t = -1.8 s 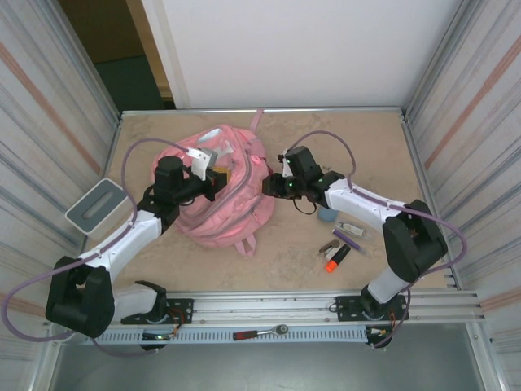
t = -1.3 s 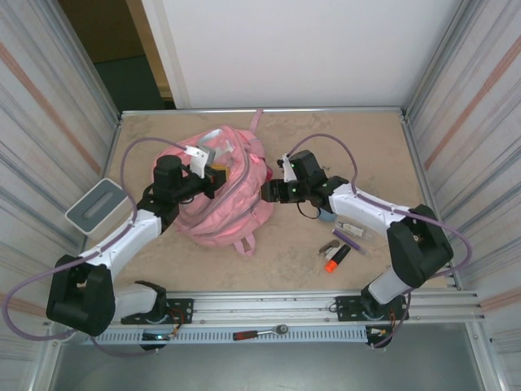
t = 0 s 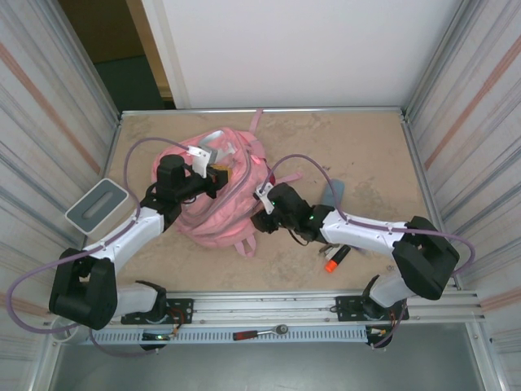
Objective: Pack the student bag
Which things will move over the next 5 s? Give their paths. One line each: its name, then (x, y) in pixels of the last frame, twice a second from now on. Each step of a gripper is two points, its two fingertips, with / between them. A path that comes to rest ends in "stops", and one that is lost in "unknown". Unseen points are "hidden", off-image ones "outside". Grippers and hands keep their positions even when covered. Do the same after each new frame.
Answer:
robot's left gripper: (229, 170)/(230, 171) (229, 170)/(230, 171) (229, 170)/(230, 171) (229, 170)/(230, 171) (229, 170)/(230, 171) (233, 171)/(235, 172) (238, 188)/(250, 203) (252, 214)/(255, 222) (249, 214)/(250, 214) stops
robot's right gripper: (254, 216)/(263, 209) (259, 213)/(264, 208) (256, 215)/(260, 210) (260, 215)/(260, 215) (270, 207)/(270, 207) (273, 206)/(273, 206) (273, 208)/(273, 208) (273, 208)/(273, 208) (273, 204)/(273, 204) (263, 207)/(266, 205) (262, 209)/(262, 208)

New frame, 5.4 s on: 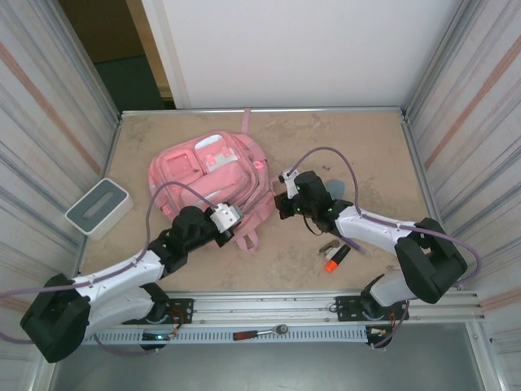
pink backpack: (212, 184) (210, 185) (210, 185) (214, 186) (228, 183) (240, 172) (223, 163) (220, 162) stops
robot's left gripper: (241, 214)/(242, 215) (227, 220)/(227, 220) (228, 223)/(228, 224) (233, 223)/(233, 223) (236, 218)/(236, 218) (213, 195)/(213, 195) (151, 176)/(167, 167) (203, 192)/(225, 191) (217, 189)/(241, 195) (217, 187)/(236, 193) (222, 191)/(233, 195)
robot's right gripper: (277, 197)/(277, 197) (277, 177)/(277, 177) (276, 173)/(283, 173) (253, 153)/(265, 158) (283, 167)/(284, 167) (286, 176)/(287, 176) (248, 200)/(258, 199) (254, 184)/(263, 184) (258, 186)/(266, 188) stops

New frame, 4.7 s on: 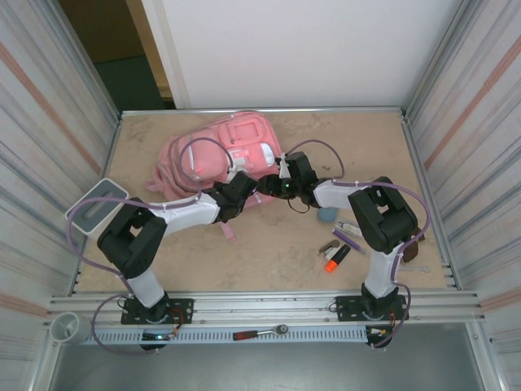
pink backpack: (219, 161) (219, 161) (219, 161) (219, 162) (222, 164) (225, 165) (230, 166) (232, 167) (237, 167) stops
robot's left gripper: (220, 188)/(235, 193) (222, 192)/(232, 195) (226, 194)/(229, 195) (226, 195)/(227, 195) (208, 200)/(209, 200) (207, 202)/(207, 202) (217, 207)/(217, 207) (207, 206)/(208, 206) (214, 208)/(214, 208) (225, 210)/(226, 211) (226, 211)/(227, 211)
robot's right gripper: (258, 186)/(266, 188) (258, 187)/(266, 189) (258, 187)/(266, 189) (260, 187)/(269, 189) (262, 186)/(271, 188) (267, 186)/(280, 188) (255, 199)/(269, 205) (272, 192)/(272, 192) (281, 183)/(281, 183) (273, 194)/(288, 198) (252, 202)/(263, 207)

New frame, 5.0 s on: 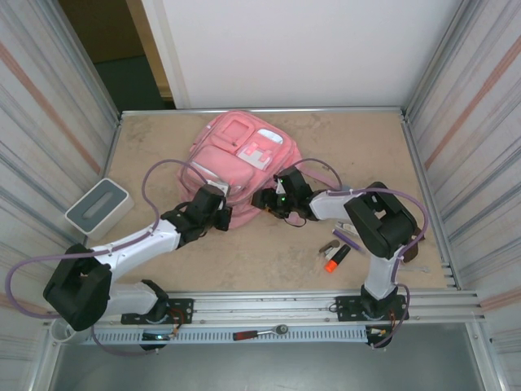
pink backpack: (239, 169) (242, 169) (242, 170) (234, 173) (235, 173) (234, 173) (230, 169) stops
robot's left gripper: (226, 211)/(227, 211) (219, 208)/(219, 208) (231, 210)/(231, 210) (247, 212)/(248, 213) (247, 211)/(248, 212) (221, 212)/(221, 212) (241, 214)/(241, 214) (248, 211)/(249, 211) (229, 212)/(230, 212) (210, 206)/(210, 207) (233, 213)/(233, 213)
robot's right gripper: (252, 202)/(263, 207) (272, 199)/(272, 199) (281, 185)/(281, 185) (284, 188)/(297, 193) (270, 209)/(277, 212) (283, 200)/(283, 200) (287, 173)/(290, 174) (278, 201)/(294, 205) (284, 202)/(285, 202) (285, 199)/(286, 199) (290, 179)/(298, 182)

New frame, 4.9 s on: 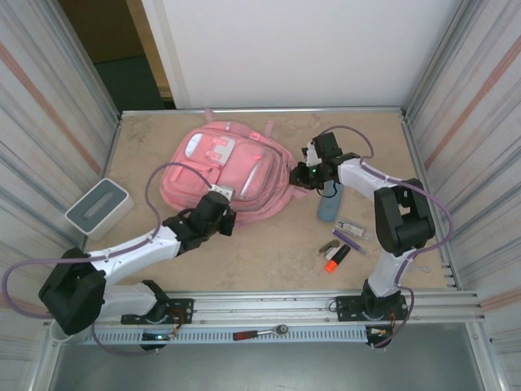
pink backpack: (229, 171) (228, 173) (227, 173) (223, 176) (217, 178) (218, 178) (219, 180) (221, 181) (224, 182) (227, 183) (228, 184)
blue glasses case: (331, 200) (331, 200) (331, 200) (331, 200) (331, 200) (331, 200) (329, 200) (317, 193) (269, 182) hidden hidden
robot's left gripper: (230, 213)/(230, 213) (233, 214)/(233, 214) (206, 210)/(206, 210) (200, 200)/(224, 205) (235, 187)/(253, 196) (245, 187)/(245, 187) (238, 180)/(239, 180) (235, 178)/(235, 178) (224, 159)/(224, 159) (221, 151)/(221, 151) (221, 152)/(222, 152)
robot's right gripper: (290, 182)/(293, 183) (278, 193)/(292, 198) (282, 195)/(283, 195) (266, 207)/(271, 208) (273, 202)/(283, 204) (302, 195)/(329, 197) (315, 201)/(341, 206) (313, 199)/(328, 198) (263, 186)/(275, 185) (216, 175)/(233, 179) (271, 181)/(293, 185)

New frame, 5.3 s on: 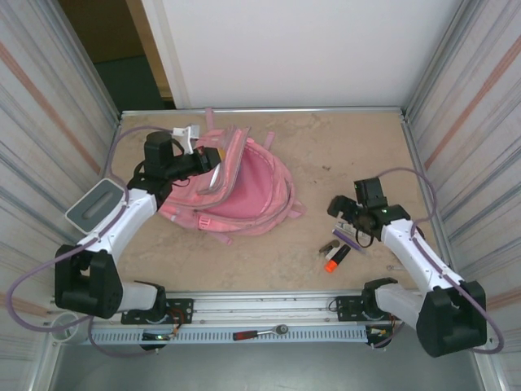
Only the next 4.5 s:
clear glue bottle: (353, 230) (352, 230) (346, 220) (343, 219) (327, 210) (299, 195) (271, 180) hidden hidden hidden
robot's right gripper: (334, 208)/(361, 221) (337, 221)/(361, 237) (334, 196)/(356, 210) (334, 211)/(359, 223) (316, 206)/(334, 211) (312, 207)/(323, 210) (277, 186)/(286, 187) (230, 184)/(245, 187) (227, 182)/(233, 184) (252, 178)/(265, 183)

